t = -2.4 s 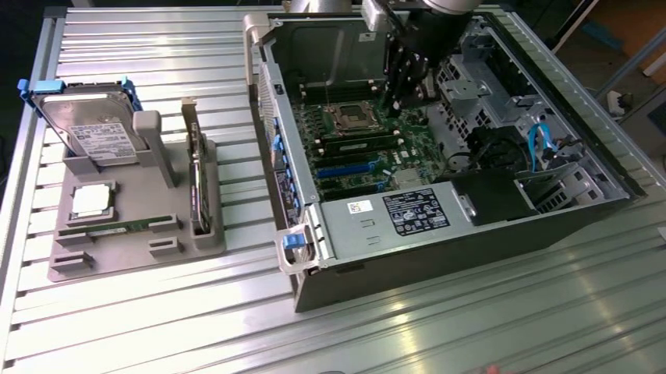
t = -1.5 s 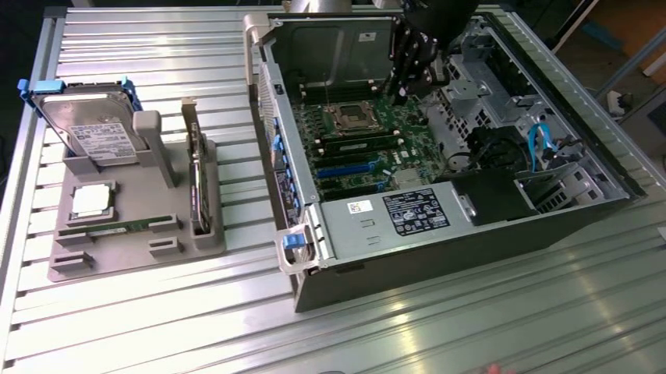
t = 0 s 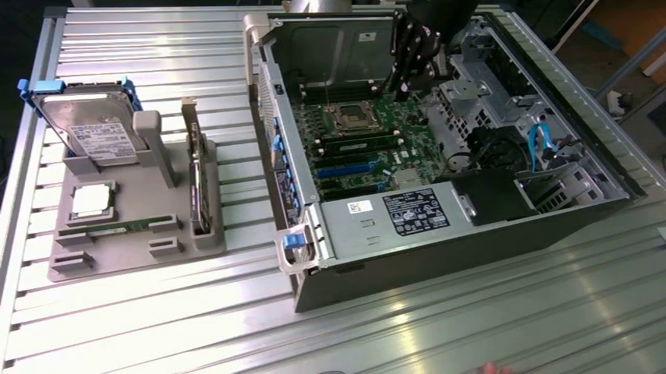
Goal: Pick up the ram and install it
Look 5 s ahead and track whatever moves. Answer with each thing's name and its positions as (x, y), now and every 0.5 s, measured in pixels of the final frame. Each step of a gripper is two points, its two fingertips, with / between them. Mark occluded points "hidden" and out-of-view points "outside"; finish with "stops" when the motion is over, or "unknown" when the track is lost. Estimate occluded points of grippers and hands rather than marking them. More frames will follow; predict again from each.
gripper: (396, 88)/(400, 96) (396, 88)/(400, 96) (397, 89)/(400, 94) (398, 91)/(398, 92) (398, 91)/(398, 92) (401, 91)/(401, 92) (409, 90)/(410, 91) (418, 90)/(418, 90) stops

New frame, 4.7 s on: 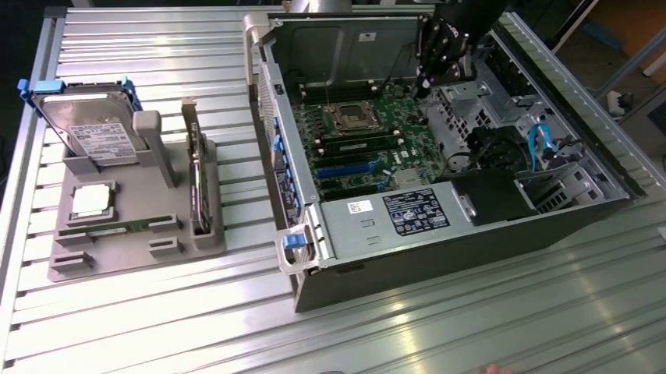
gripper: (420, 91)/(420, 92) (418, 95)/(419, 95) (417, 100)/(417, 100) (416, 104)/(416, 104) (414, 106)/(415, 106) (414, 106)/(414, 106) (412, 111)/(412, 111) (408, 119)/(408, 119) (405, 124)/(406, 125) (403, 129)/(404, 129) (403, 130)/(403, 130)

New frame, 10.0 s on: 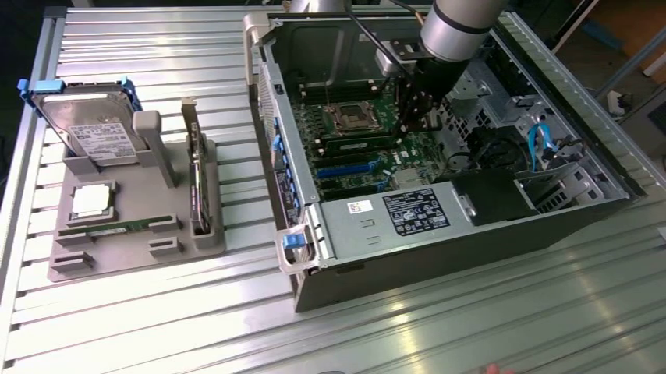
gripper: (400, 132)/(400, 132) (402, 128)/(402, 129) (403, 126)/(403, 127) (395, 127)/(395, 128) (386, 129)/(386, 129) (378, 130)/(378, 130) (370, 130)/(370, 131) (368, 131)/(368, 131) stops

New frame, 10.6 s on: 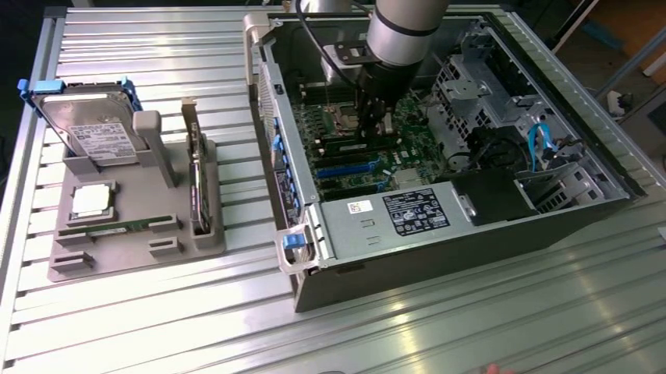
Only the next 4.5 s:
gripper: (362, 138)/(362, 138) (362, 138)/(362, 139) (362, 139)/(362, 139) (363, 137)/(363, 137) (363, 135)/(364, 135) (357, 136)/(358, 136) (350, 136)/(350, 137) (348, 137)/(348, 137) (345, 137)/(345, 137) (341, 137)/(341, 138)

